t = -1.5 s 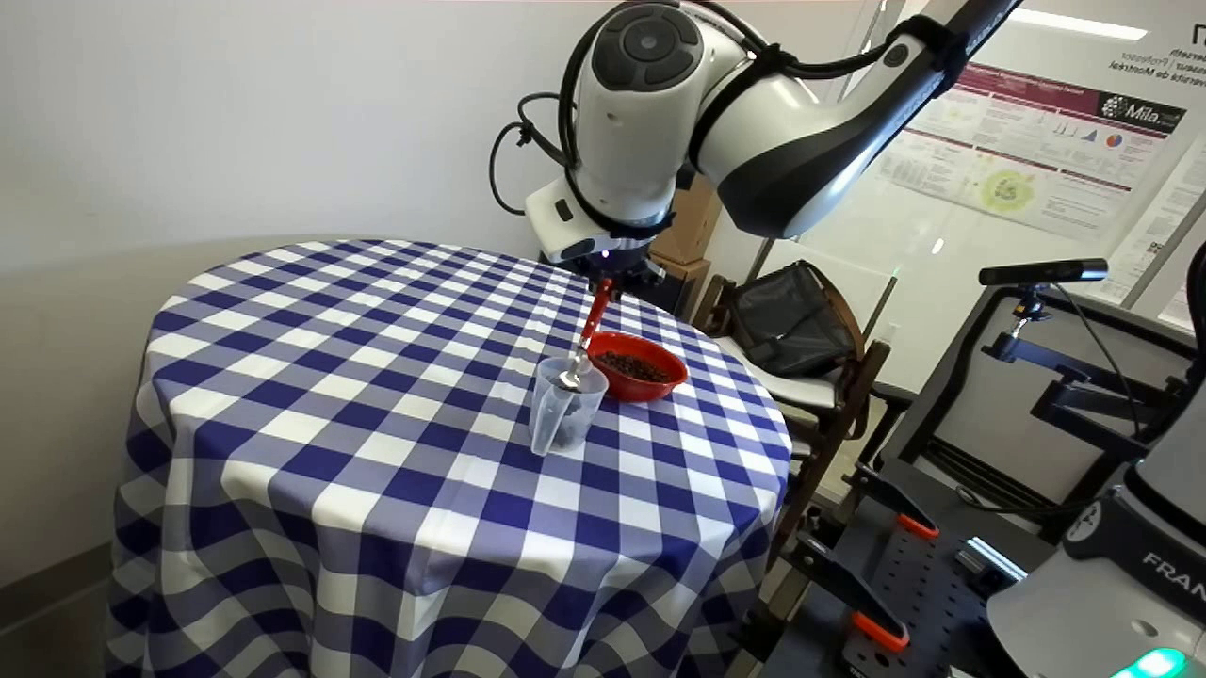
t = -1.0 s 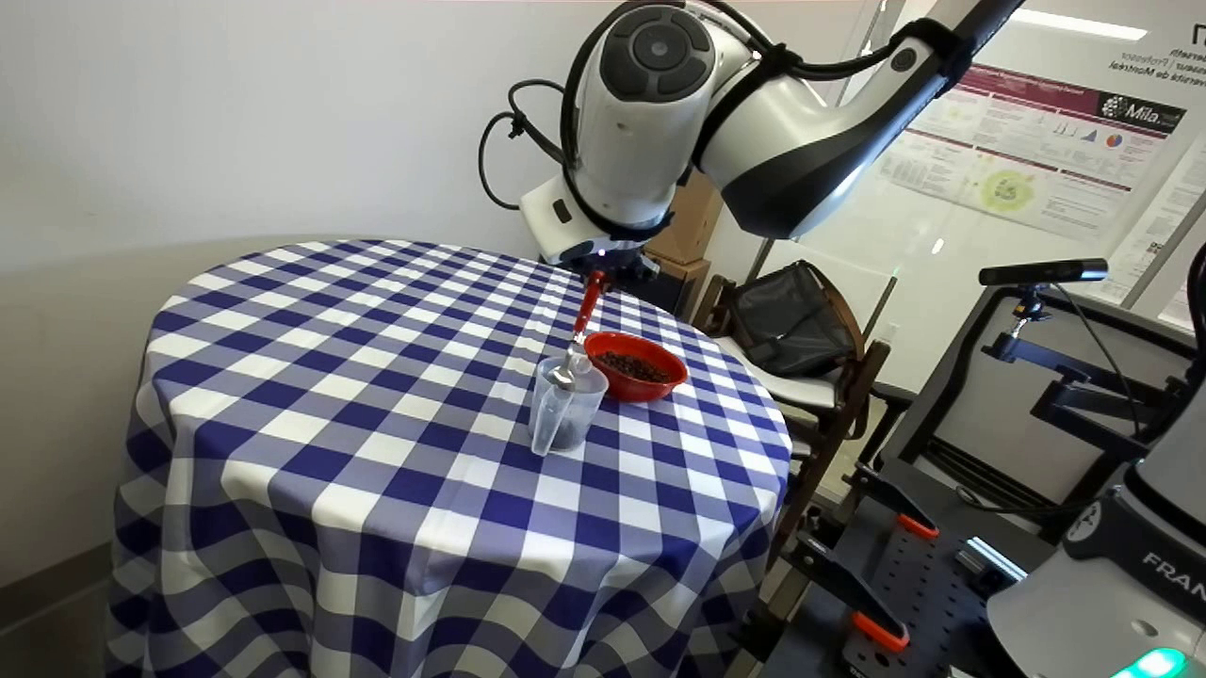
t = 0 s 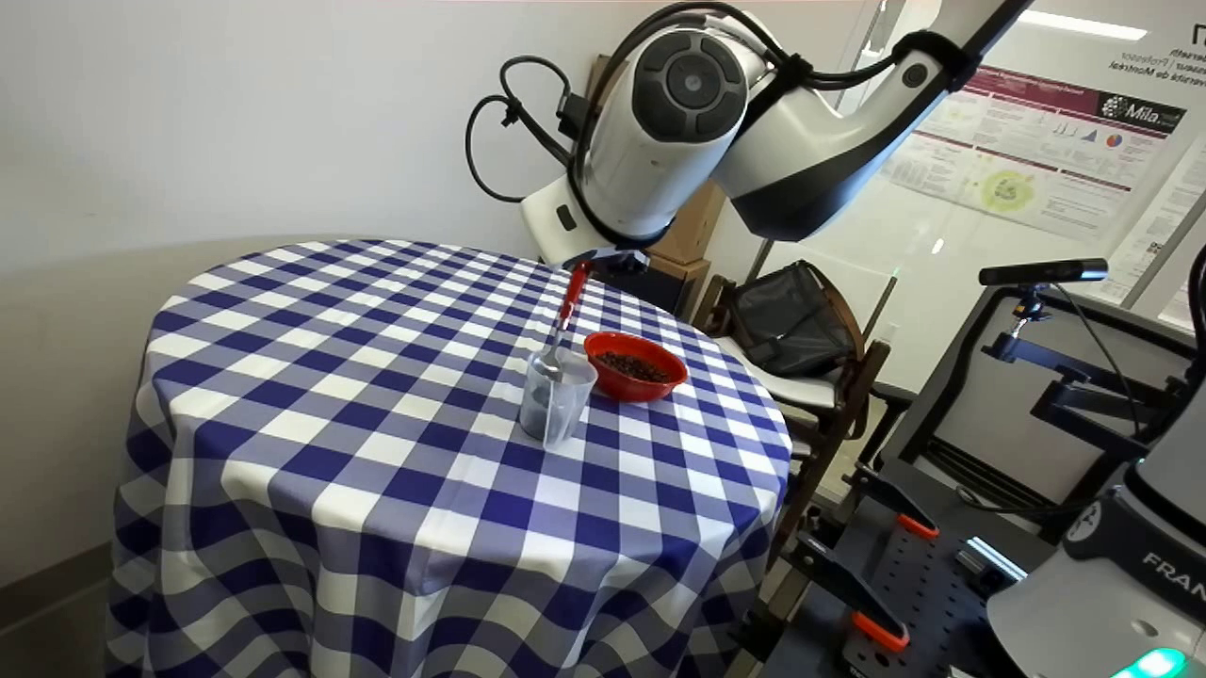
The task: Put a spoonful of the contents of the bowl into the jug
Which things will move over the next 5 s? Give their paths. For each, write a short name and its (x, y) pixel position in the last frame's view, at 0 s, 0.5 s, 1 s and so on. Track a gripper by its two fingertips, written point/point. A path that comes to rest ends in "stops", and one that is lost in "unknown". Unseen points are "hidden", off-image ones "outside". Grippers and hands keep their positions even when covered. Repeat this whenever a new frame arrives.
metal spoon with red handle: (562, 322) (561, 321) (560, 320) (558, 307) (556, 292) (562, 245) (595, 210) (639, 219) (666, 246) (682, 275) (677, 295)
gripper: (573, 265)/(586, 270) (569, 261)/(582, 266) (573, 252)/(587, 258) (573, 234)/(586, 240) (575, 220)/(588, 227) (585, 174)/(597, 182) (627, 151)/(637, 161) (681, 169)/(690, 178) (711, 204)/(720, 211) (721, 230)/(730, 237) (717, 253)/(725, 260)

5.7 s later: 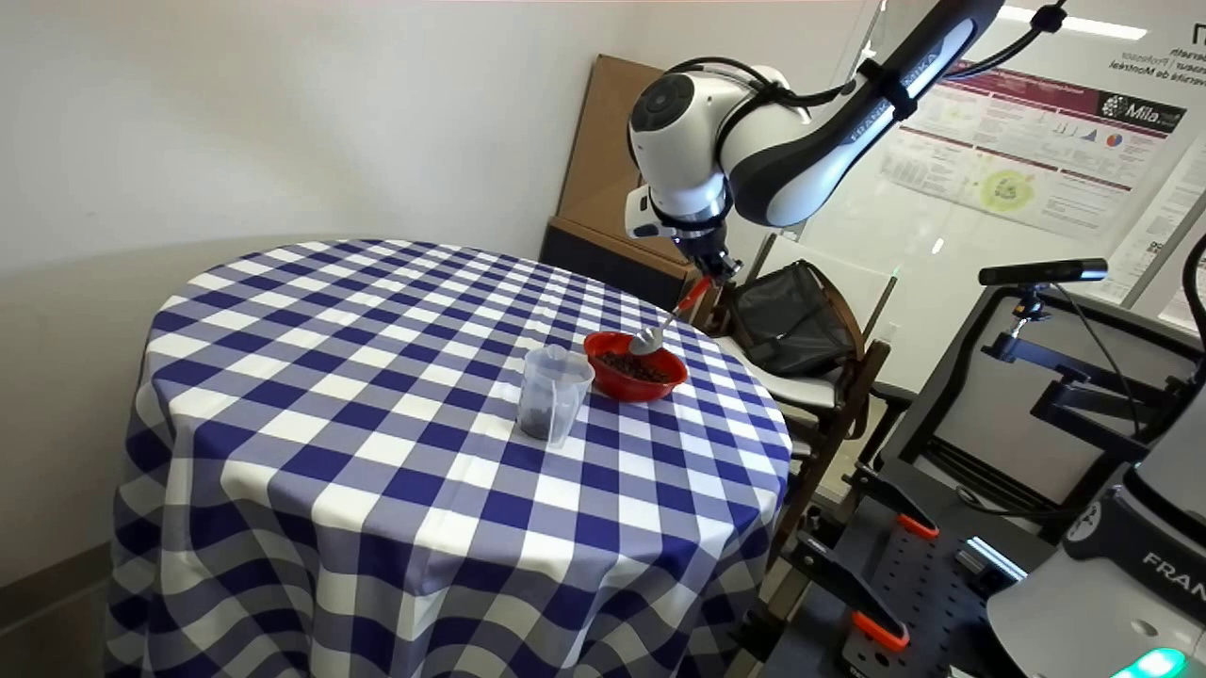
metal spoon with red handle: (671, 316) (671, 333) (669, 340) stops
gripper: (710, 278)/(718, 284) (708, 293)/(717, 298) (707, 299)/(715, 304) (706, 307)/(714, 312) (702, 318)/(710, 323) (690, 319)/(716, 335) (674, 313)/(711, 337) (646, 297)/(682, 324) (635, 222)/(658, 252) (655, 147)/(661, 165) (724, 68)/(715, 63)

